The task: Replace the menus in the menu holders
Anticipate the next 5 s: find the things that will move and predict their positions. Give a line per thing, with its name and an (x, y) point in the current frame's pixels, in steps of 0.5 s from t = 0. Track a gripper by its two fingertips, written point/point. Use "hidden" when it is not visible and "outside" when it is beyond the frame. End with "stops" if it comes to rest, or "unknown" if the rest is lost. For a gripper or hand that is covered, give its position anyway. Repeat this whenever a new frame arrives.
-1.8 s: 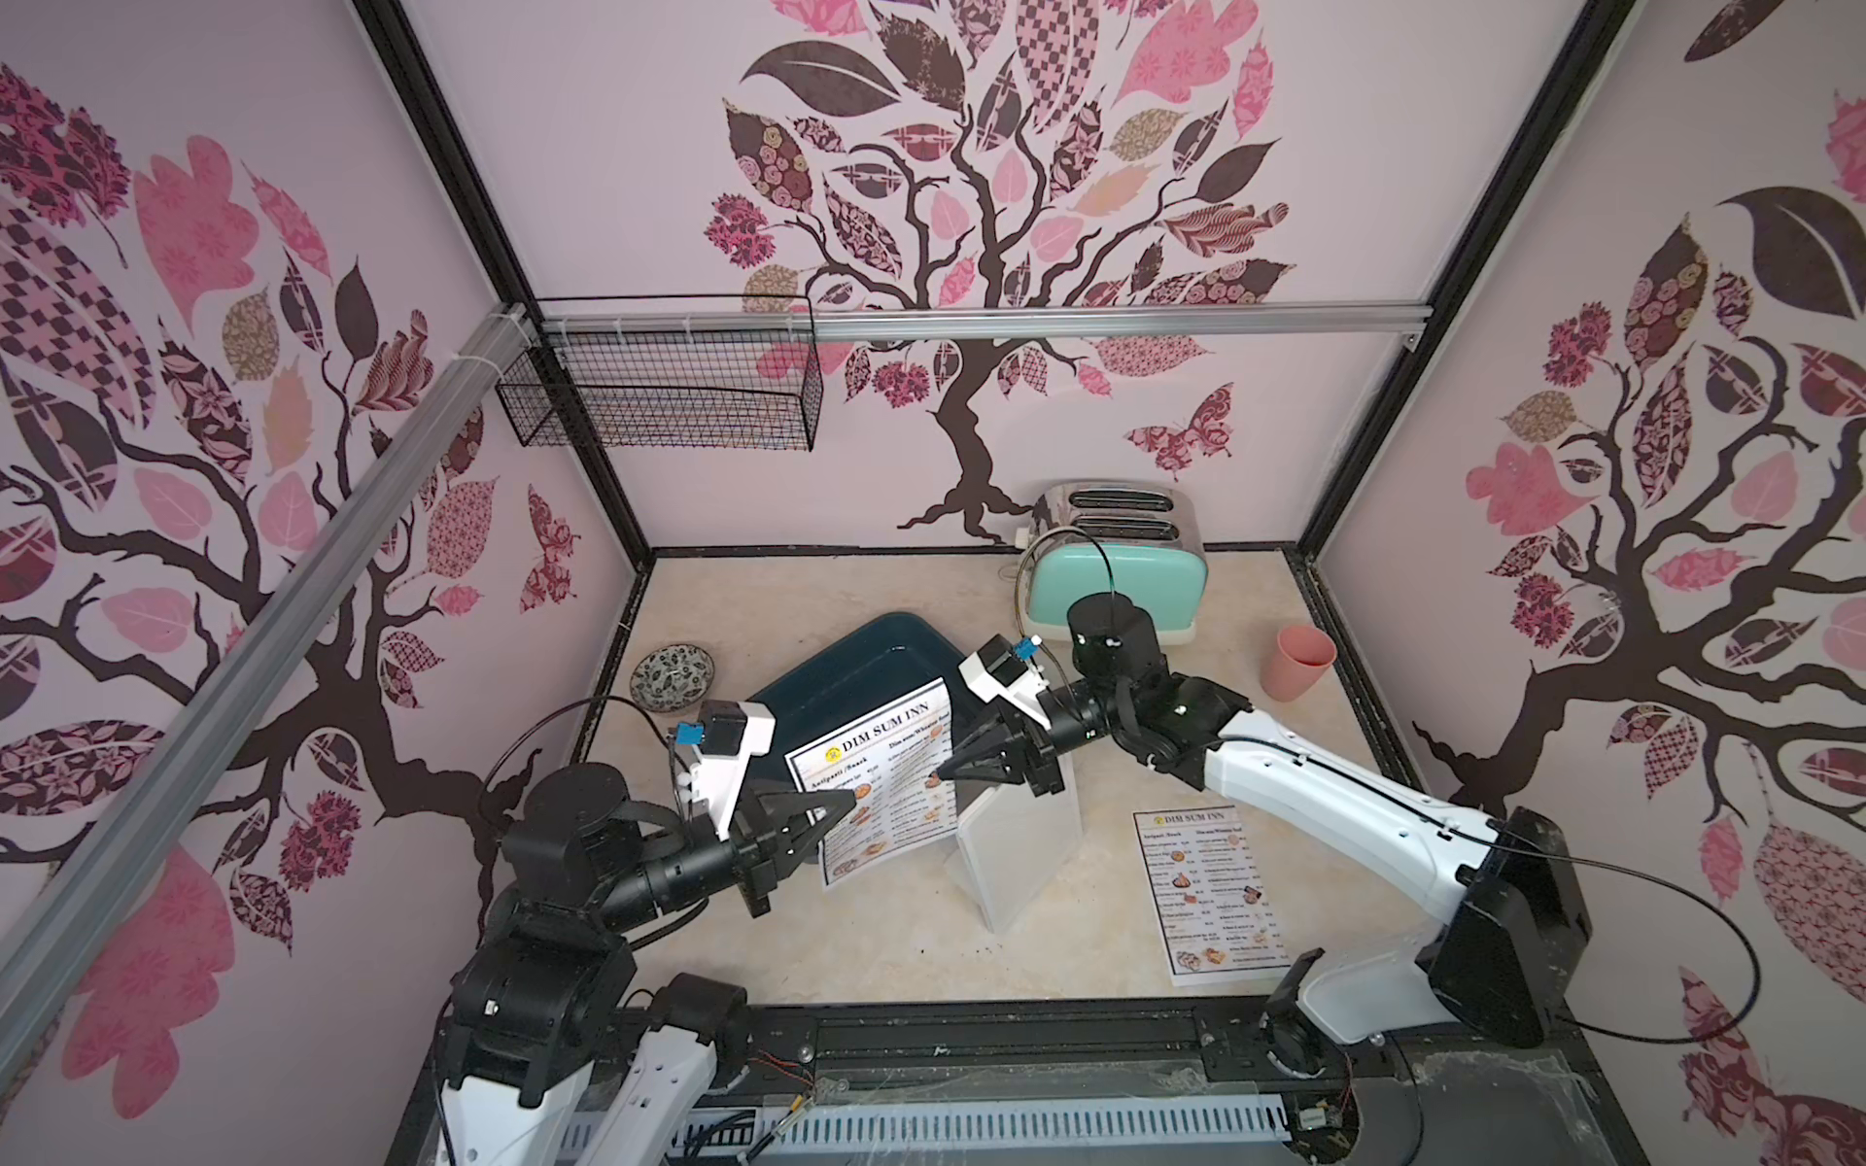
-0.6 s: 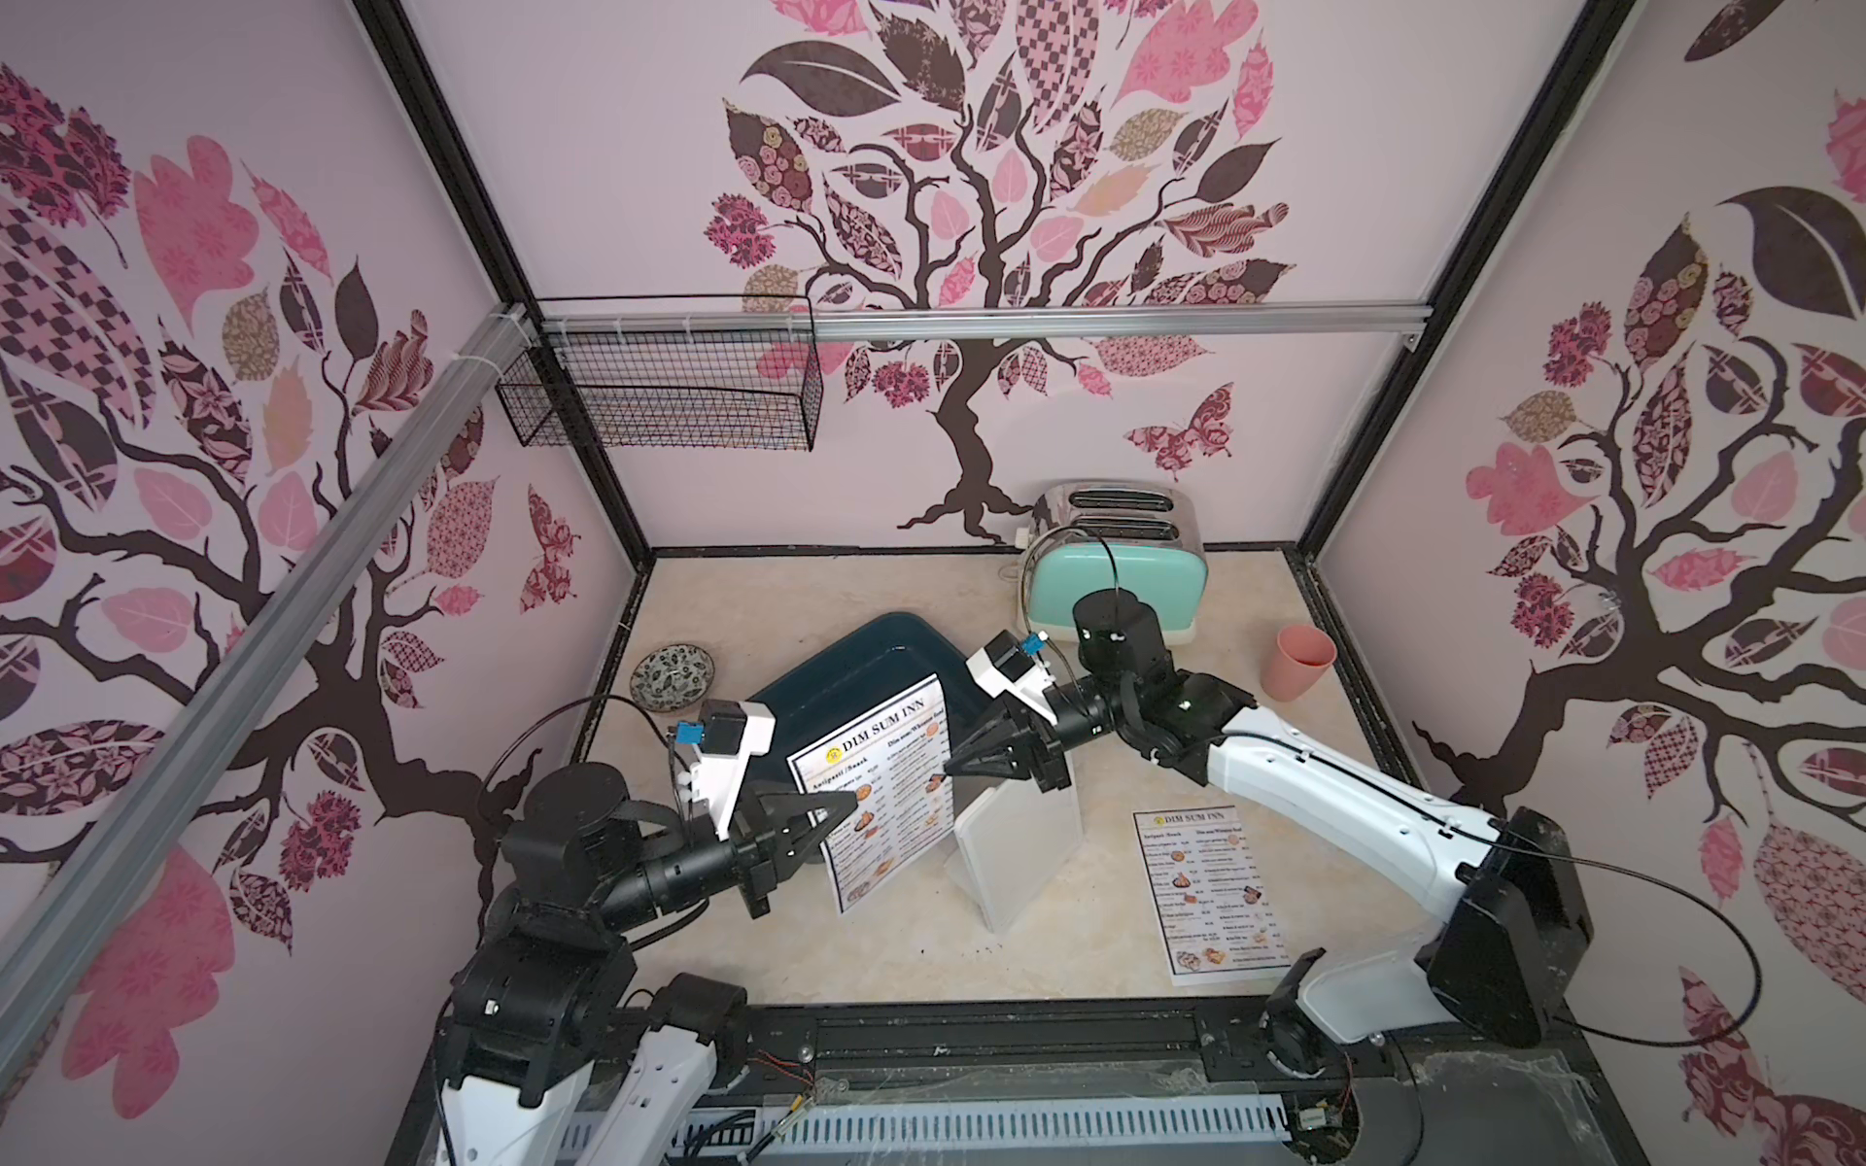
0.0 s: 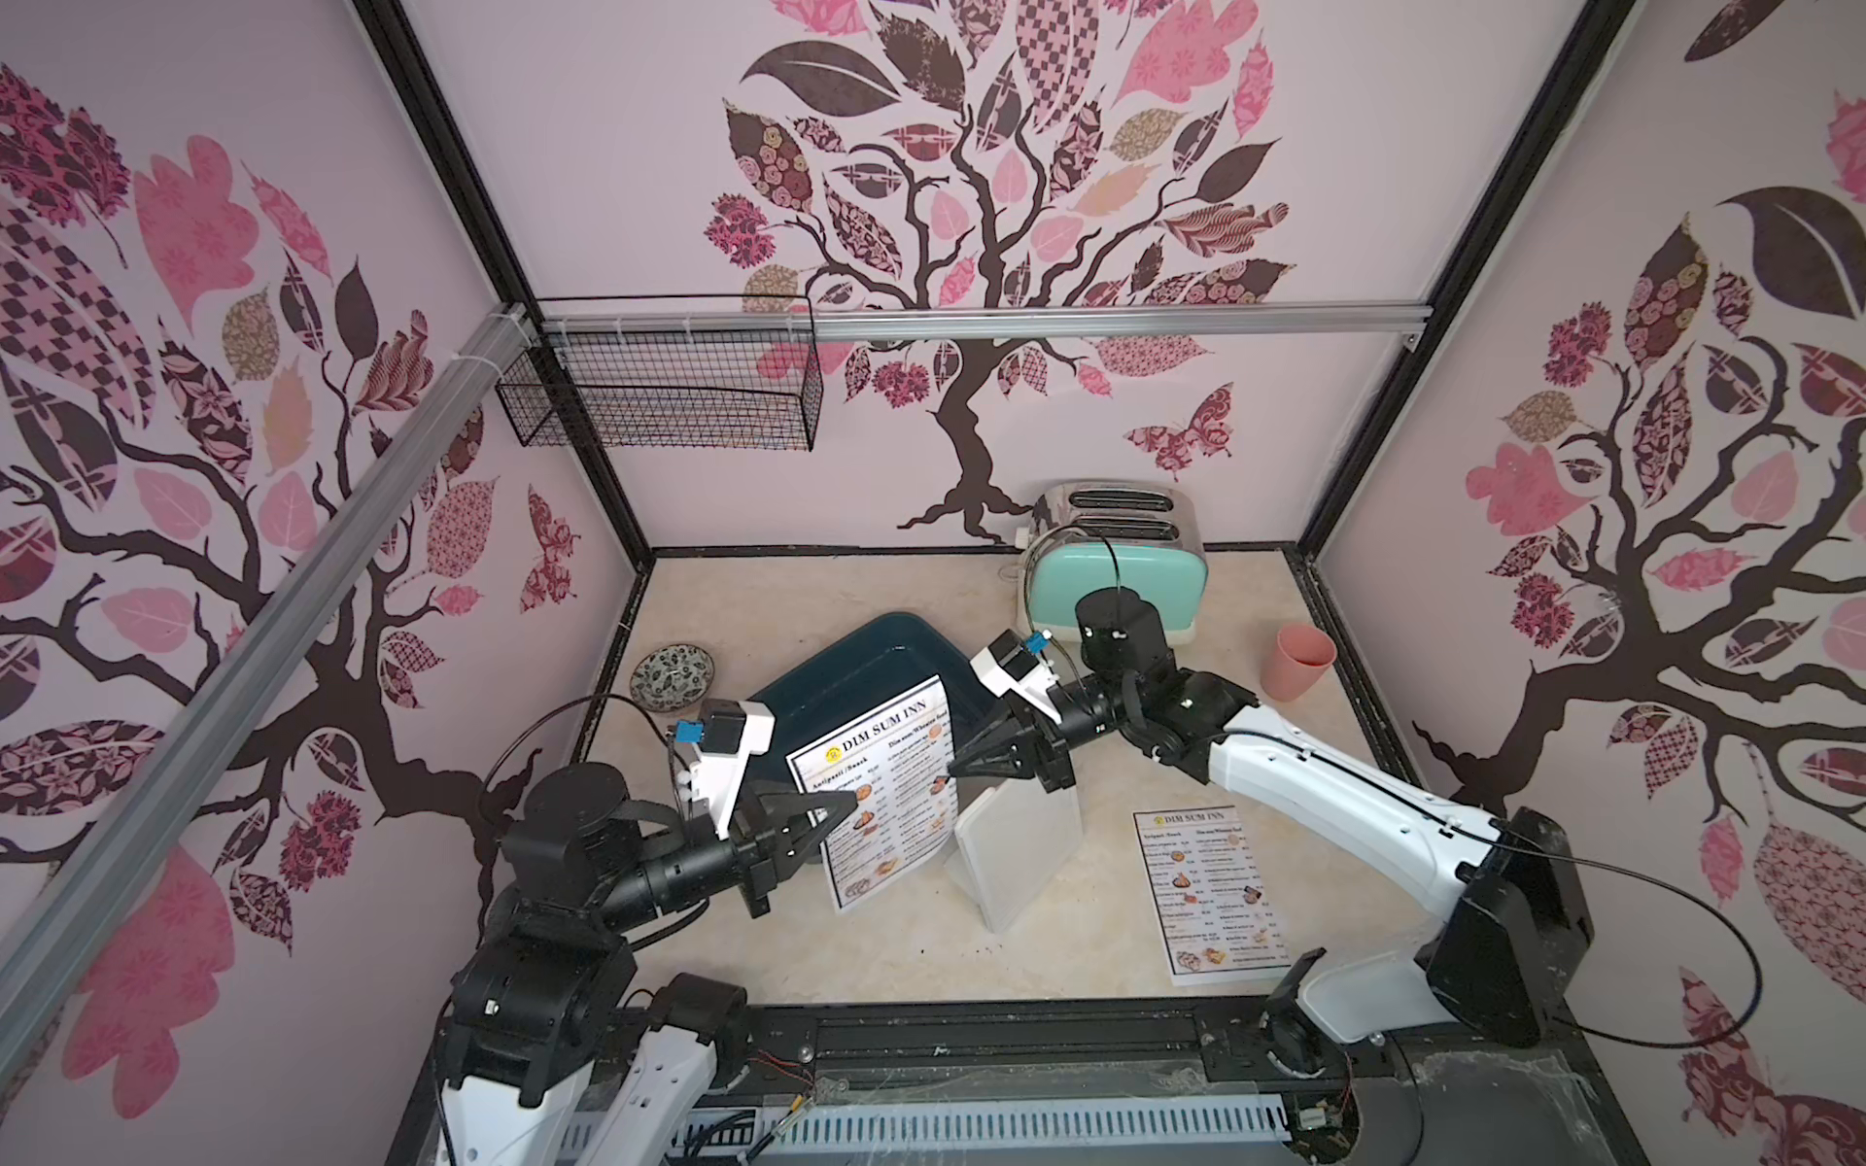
robot's right gripper: (950, 768)/(950, 766) (950, 759)/(949, 757) (949, 762)/(948, 760) (953, 769)/(949, 761) (995, 743)/(1001, 678) (1043, 713)/(1080, 652) stops

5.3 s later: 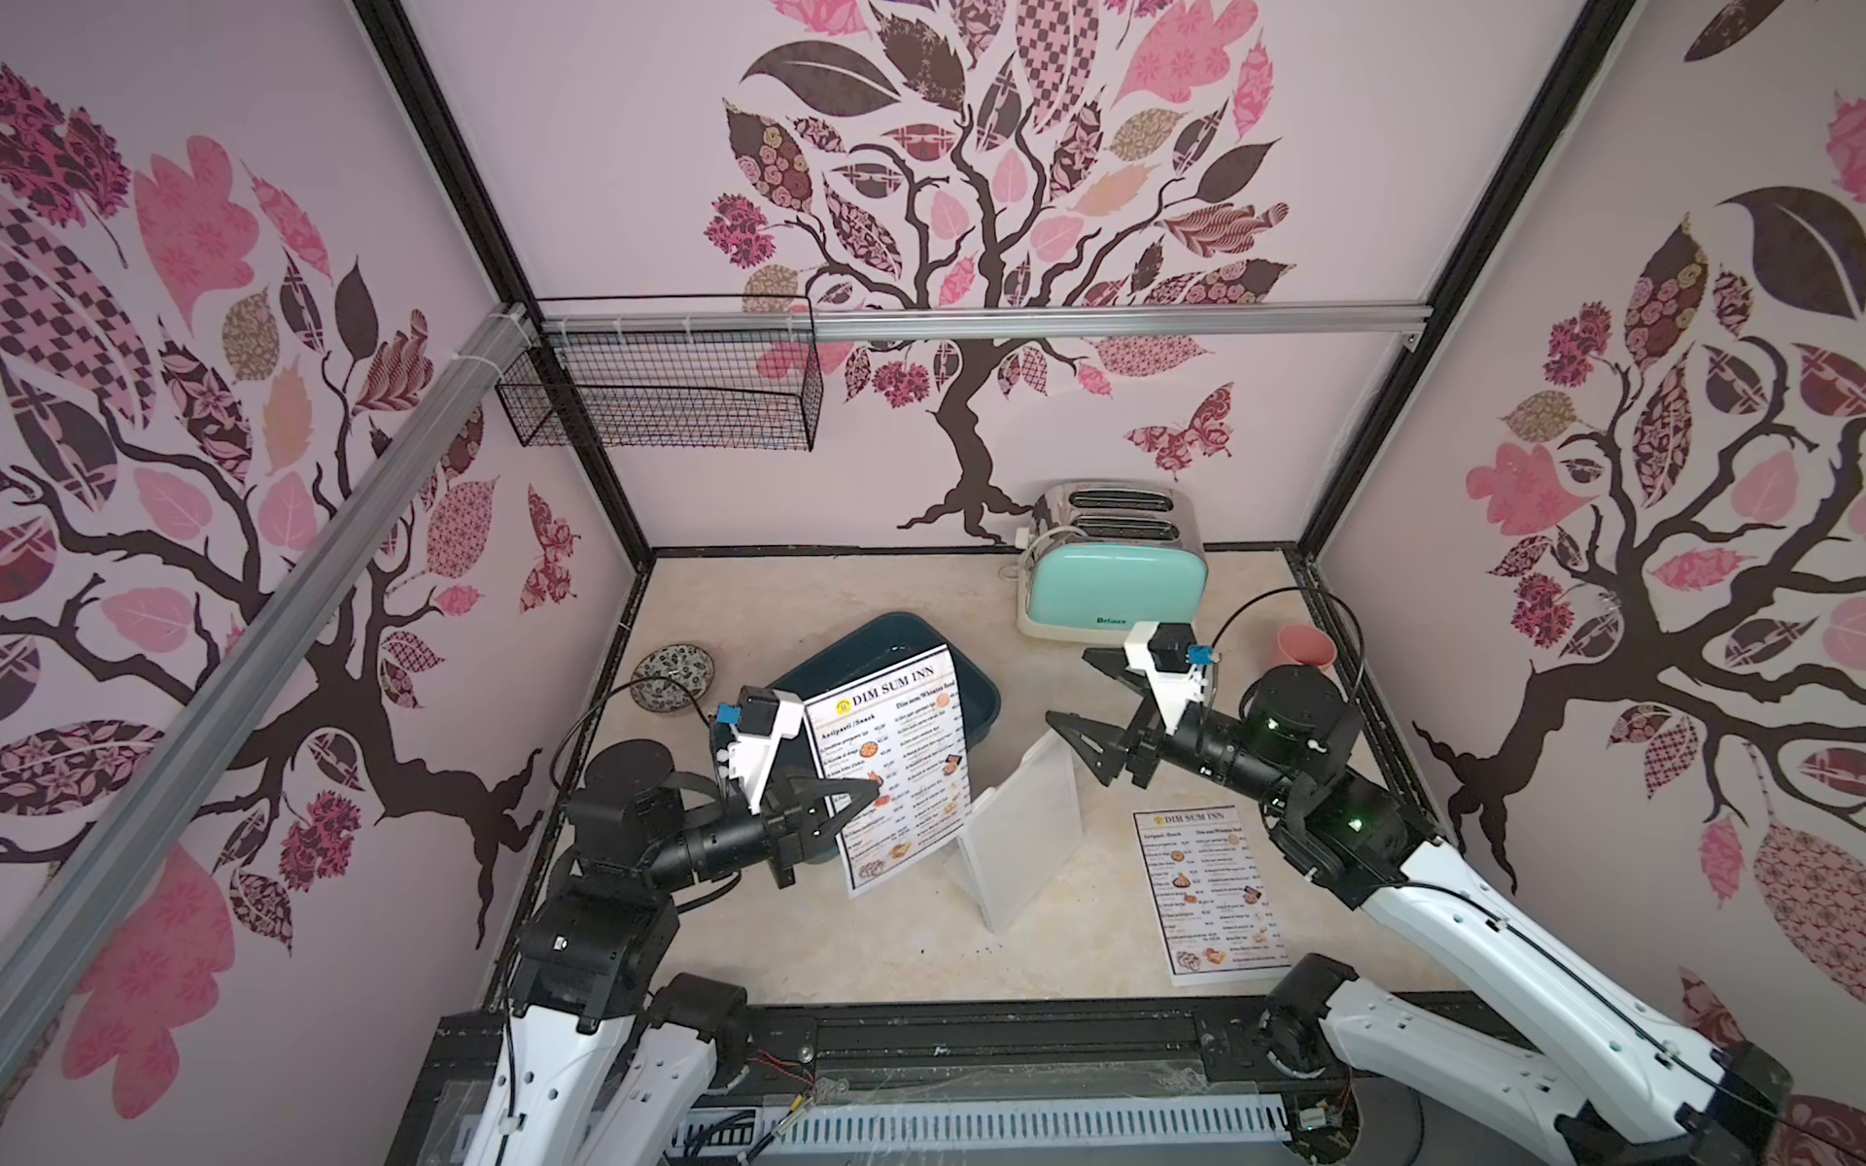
Dim Sum Inn menu sheet: (892, 767) (901, 755) (933, 761) (921, 743) (942, 746) (940, 740) (954, 732) (978, 726) (986, 713) (993, 708) (1004, 725)
robot's left gripper: (878, 788)/(878, 788) (885, 771)/(885, 772) (908, 767)/(908, 767) (897, 751)/(897, 751) (918, 750)/(918, 750) (914, 741)/(914, 741) (929, 731)/(930, 731) (952, 725)/(952, 726) (970, 721)/(971, 721) (968, 709)/(968, 710) (983, 731)/(984, 731)
robot's right gripper: (1046, 715)/(1084, 656) (1049, 718)/(1087, 659) (1057, 718)/(1096, 658) (1060, 719)/(1100, 659) (1060, 720)/(1100, 660) (1065, 722)/(1106, 662) (1070, 722)/(1111, 662) stops

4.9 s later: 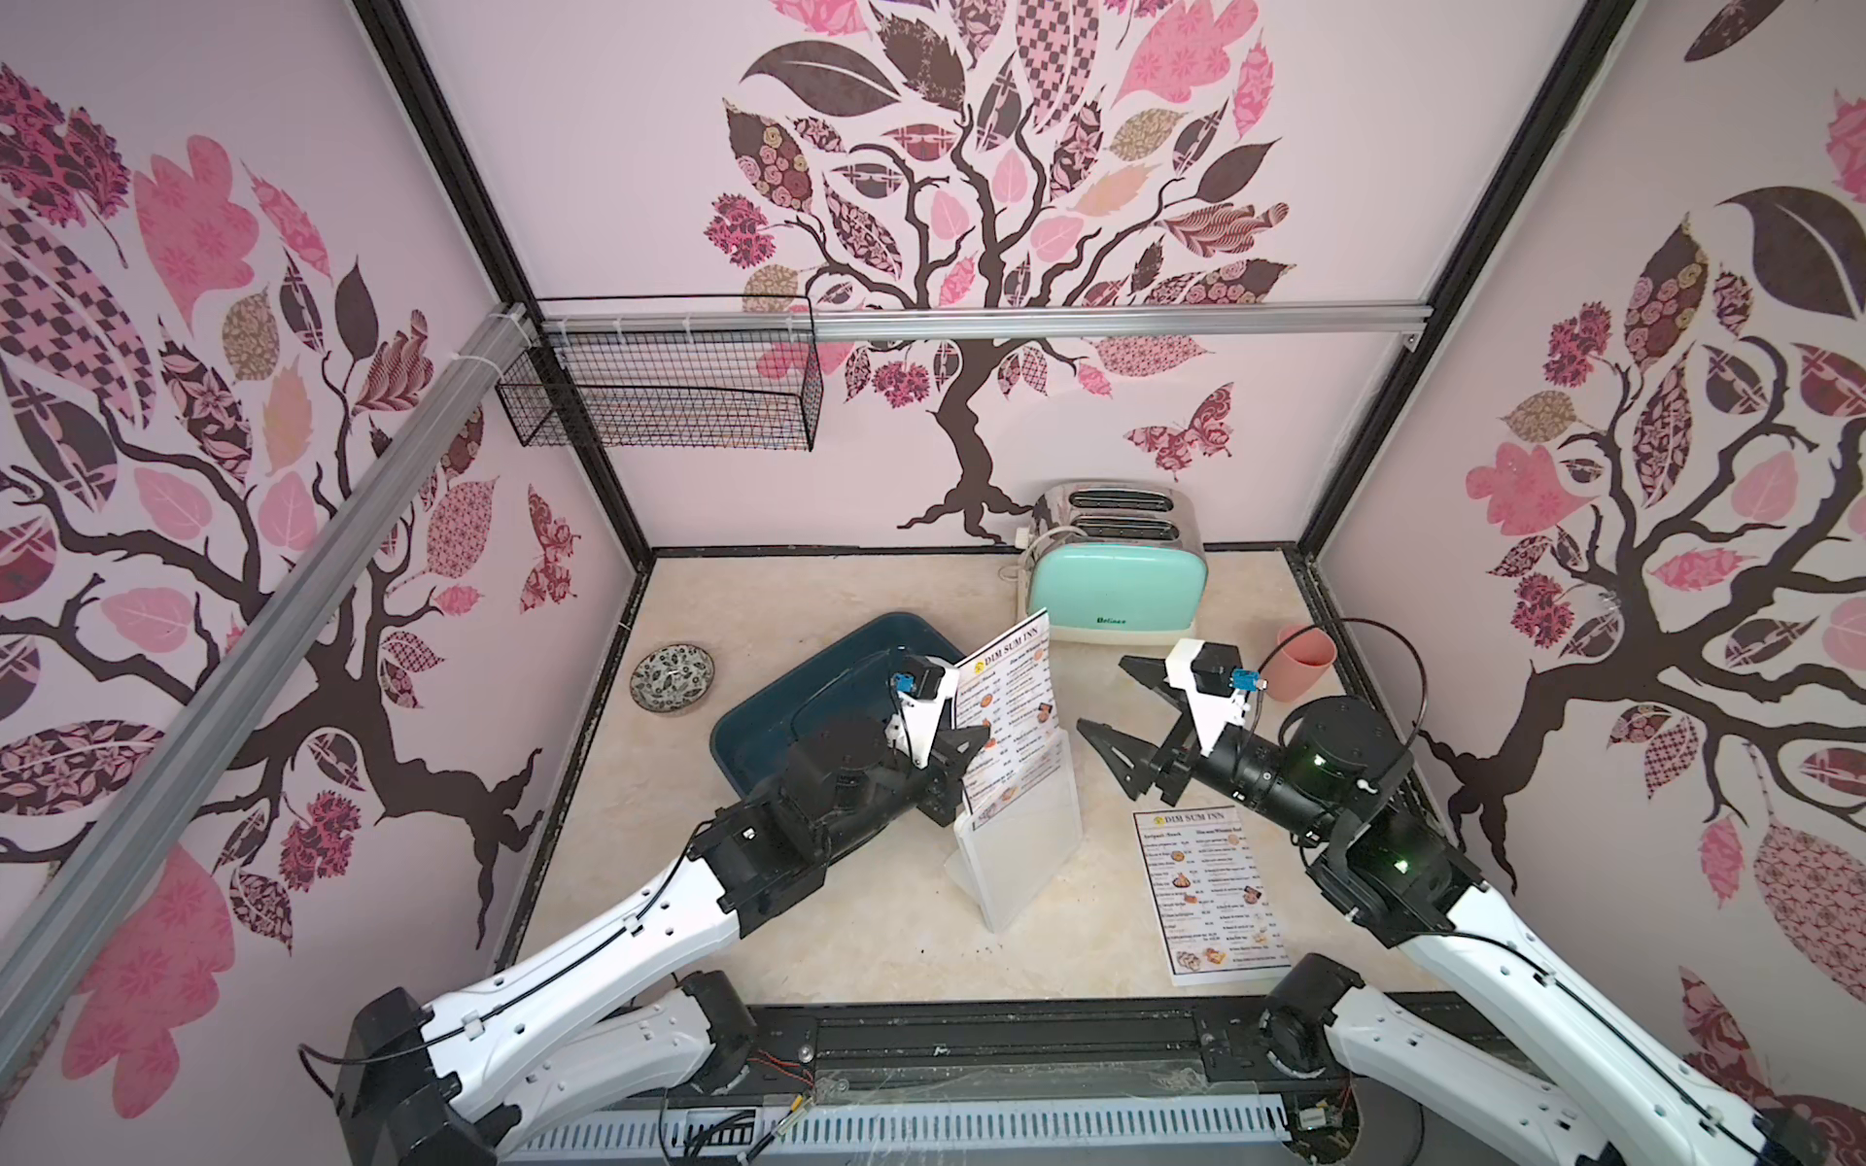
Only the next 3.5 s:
Dim Sum Inn menu sheet: (1006, 723) (1000, 732) (1006, 749) (1021, 816) stops
robot's left gripper: (987, 730)/(987, 730) (982, 745)/(982, 745) (991, 767)/(993, 769) (966, 756)/(988, 769) (904, 694)/(935, 700) (625, 776)/(699, 735) (673, 743)/(743, 721) (705, 704)/(772, 692)
robot's right gripper: (1078, 723)/(1121, 663) (1078, 723)/(1121, 663) (1082, 729)/(1125, 670) (1083, 739)/(1126, 681) (1101, 718)/(1163, 680) (1232, 738)/(1309, 757) (1185, 691)/(1252, 695) (1179, 700)/(1245, 702)

